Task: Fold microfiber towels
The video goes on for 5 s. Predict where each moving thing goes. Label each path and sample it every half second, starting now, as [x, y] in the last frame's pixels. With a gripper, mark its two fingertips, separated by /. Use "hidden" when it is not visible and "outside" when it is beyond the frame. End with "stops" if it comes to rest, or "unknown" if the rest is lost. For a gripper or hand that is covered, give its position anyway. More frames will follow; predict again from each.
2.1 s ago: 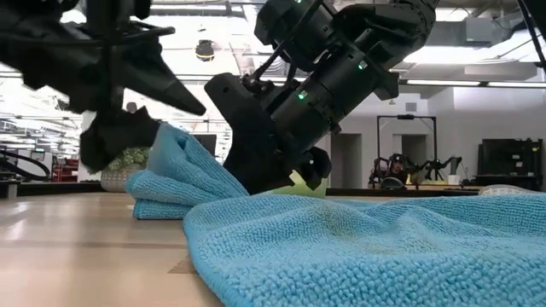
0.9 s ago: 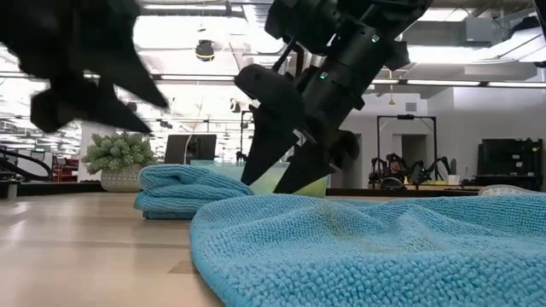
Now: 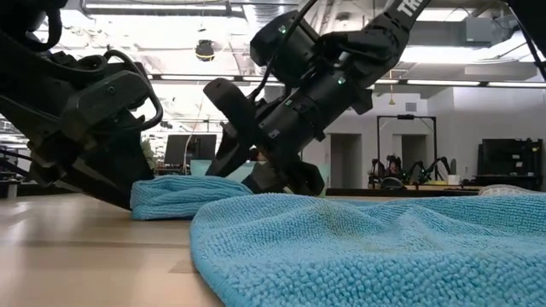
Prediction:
blue microfiber towel: [189, 198] [202, 189] [208, 142] [210, 105] [214, 137] [220, 152] [237, 150] [236, 155] [230, 170] [240, 180] [241, 185]
robot's left gripper: [140, 217]/[156, 214] [125, 184]/[139, 175] [117, 135]/[129, 117] [111, 138]/[123, 121] [110, 139]/[122, 124] [110, 139]/[123, 123] [106, 141]/[119, 125] [99, 140]/[110, 123] [91, 133]/[100, 115] [91, 133]/[101, 114] [98, 129]/[108, 110]
robot's right gripper: [206, 205]/[229, 222] [222, 194]/[225, 196] [218, 116]/[219, 118] [215, 73]/[216, 75] [221, 131]/[221, 133] [225, 128]/[226, 129] [251, 135]/[252, 136] [229, 125]/[231, 126] [233, 147]/[237, 151] [252, 158]/[267, 166] [272, 160]/[284, 159]

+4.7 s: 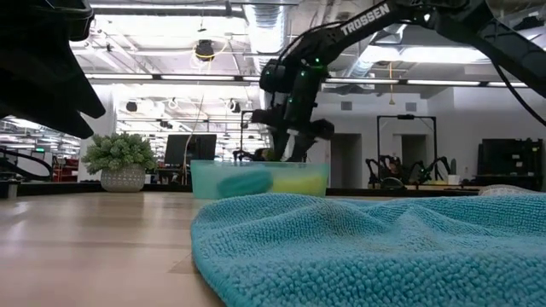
blue microfiber towel: [245, 184] [239, 185] [234, 186] [230, 186] [230, 186] [230, 186] [230, 186] [230, 186] [230, 186] [230, 186] hidden
stained blue microfiber towel: [380, 249] [380, 249] [380, 249] [380, 249] [380, 249] [380, 249] [380, 249] [379, 250] [378, 251] [375, 246] [334, 213]
robot's left gripper: [91, 134]/[100, 115] [97, 129]/[107, 110] [97, 130]/[108, 111] [137, 118]/[150, 99] [211, 163]/[226, 149] [215, 217]/[231, 207] [210, 218]/[223, 217] [203, 220]/[203, 220] [203, 219]/[203, 219] [198, 213]/[198, 213] [195, 107]/[195, 107]
robot's right gripper: [276, 161]/[291, 164] [272, 169]/[283, 168] [253, 170]/[263, 170] [334, 105]/[339, 106] [431, 93]/[433, 97] [383, 174]/[390, 174] [366, 216]/[372, 212] [364, 176]/[367, 176] [370, 198]/[375, 194] [374, 207]/[375, 207] [348, 107]/[348, 108]

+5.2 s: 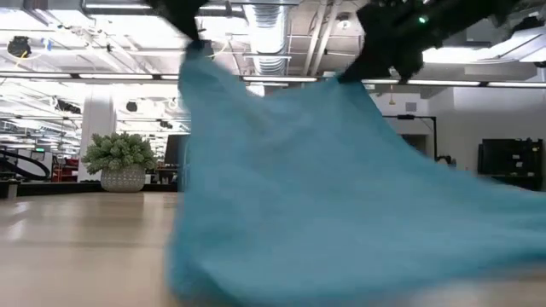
stained blue microfiber towel: [309, 196] [247, 111] [253, 101] [290, 111] [238, 104] [246, 105] [234, 123] [234, 151] [235, 179] [233, 184] [232, 189]
robot's left gripper: [201, 47]/[201, 47] outside outside outside outside [173, 5]/[173, 5] [86, 58]/[86, 58] [58, 89]/[58, 89] [143, 96]/[143, 96] [135, 129]/[135, 129] [128, 136]/[128, 136]
robot's right gripper: [339, 81]/[339, 82] [329, 30]/[329, 30] [335, 8]/[335, 8] outside [325, 7]/[325, 7] [328, 7]/[328, 7] [383, 25]/[382, 26] [385, 82]/[385, 83] [348, 136]/[348, 136] [345, 157]/[347, 157] [341, 168]/[344, 167]

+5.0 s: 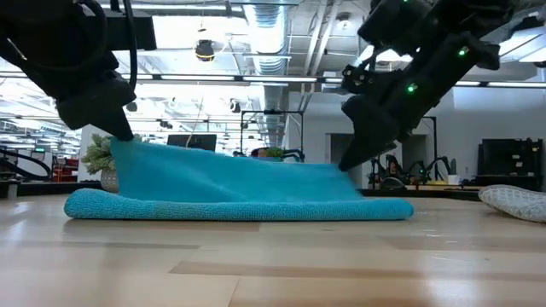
stained blue microfiber towel: [232, 189] [232, 202] [232, 202] [232, 202] [232, 202] [233, 202] [235, 204] [235, 204] [235, 204] [232, 176] [258, 112]
robot's left gripper: [128, 136]/[128, 136] [135, 123]/[146, 134] [117, 83]/[115, 83] [99, 188]/[90, 208] [102, 201]/[95, 222] [91, 228]/[89, 233] [91, 107]/[90, 110] [106, 193]/[100, 214] [102, 235]/[102, 237] [115, 118]/[115, 118] outside
robot's right gripper: [341, 168]/[344, 167] [334, 158]/[342, 158] [367, 137]/[360, 138] [395, 160]/[381, 159] [396, 194]/[379, 186] [398, 226]/[388, 218] [397, 225]/[392, 222] [397, 226]/[392, 222] [397, 226]/[393, 223] [383, 153]/[382, 152] [385, 10]/[385, 11]

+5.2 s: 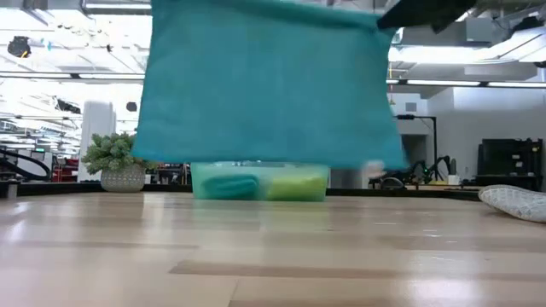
stained blue microfiber towel: [268, 87] [264, 114] [273, 142] [266, 174] [267, 189] [260, 197] [260, 201] [260, 201] [258, 202] [260, 201] [263, 199]
robot's left gripper: [175, 2]/[175, 2] [201, 32]/[201, 32] [149, 87]/[149, 87] [154, 133]/[154, 134] [163, 167]/[163, 167] [159, 168]/[162, 173] [178, 123]/[187, 127] [227, 127]/[243, 121] [233, 201]/[248, 207] [232, 204]/[247, 210] [242, 202]/[258, 206]
robot's right gripper: [379, 26]/[379, 27] [348, 70]/[348, 70] [400, 94]/[400, 95] [395, 161]/[395, 161] [382, 177]/[383, 177] [376, 184]/[381, 183] [371, 150]/[378, 155] [388, 189]/[399, 195] [386, 205]/[404, 216] [375, 205]/[386, 212] [374, 186]/[375, 187]

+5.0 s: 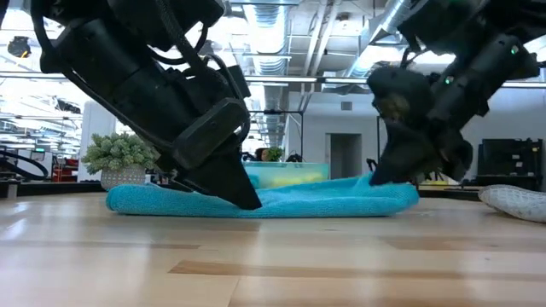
stained blue microfiber towel: [263, 199] [247, 185] [242, 179] [249, 177] [251, 176] [241, 186] [239, 188] [235, 193] [234, 194] [232, 198] [228, 204]
robot's left gripper: [242, 202]/[258, 206] [263, 176]/[282, 173] [142, 159]/[149, 164] [152, 204]/[163, 206] [177, 208]/[190, 210] [181, 207]/[193, 207] [184, 205]/[198, 204] [177, 204]/[188, 201] [187, 121]/[196, 105] [224, 134]/[243, 140] [195, 181]/[209, 192]
robot's right gripper: [374, 186]/[375, 187] [322, 127]/[322, 128] [309, 112]/[310, 113] [300, 110]/[301, 111] [228, 109]/[229, 111] [207, 137]/[212, 144] [200, 135]/[213, 152] [211, 88]/[230, 117] [262, 133]/[279, 149] [282, 150]/[293, 159] [283, 206]/[294, 210]

